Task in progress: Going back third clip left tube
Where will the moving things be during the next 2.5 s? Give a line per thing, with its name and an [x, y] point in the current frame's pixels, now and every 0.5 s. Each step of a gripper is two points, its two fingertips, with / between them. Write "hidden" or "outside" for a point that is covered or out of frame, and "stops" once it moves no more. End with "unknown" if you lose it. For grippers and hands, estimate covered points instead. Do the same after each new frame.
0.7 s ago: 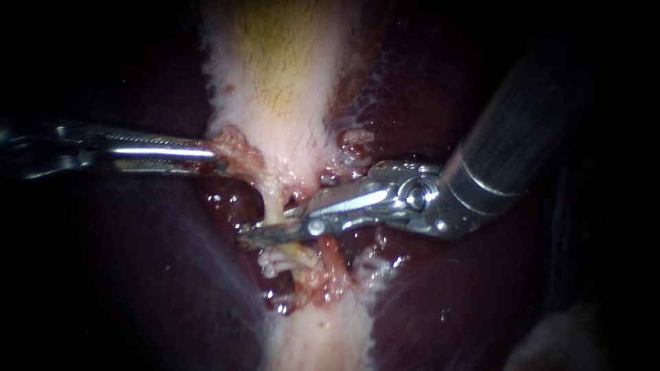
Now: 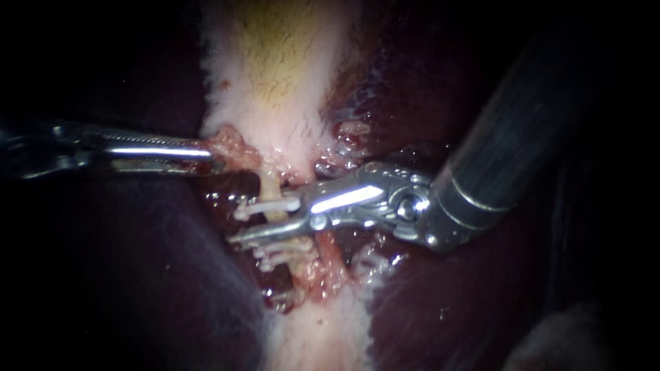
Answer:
white surgical clip: [268, 207] [272, 202] [272, 203] [272, 203] [274, 202] [279, 198]
left gripper: [219, 149]/[223, 166] [219, 148]/[223, 165] [218, 148]/[222, 165] [217, 148]/[221, 165] [219, 146]/[223, 163] [229, 138]/[232, 158]
right gripper: [241, 203]/[229, 242] [258, 185]/[244, 231] [288, 187]/[283, 239] [365, 194]/[369, 251] [401, 186]/[406, 244] [408, 183]/[414, 241]

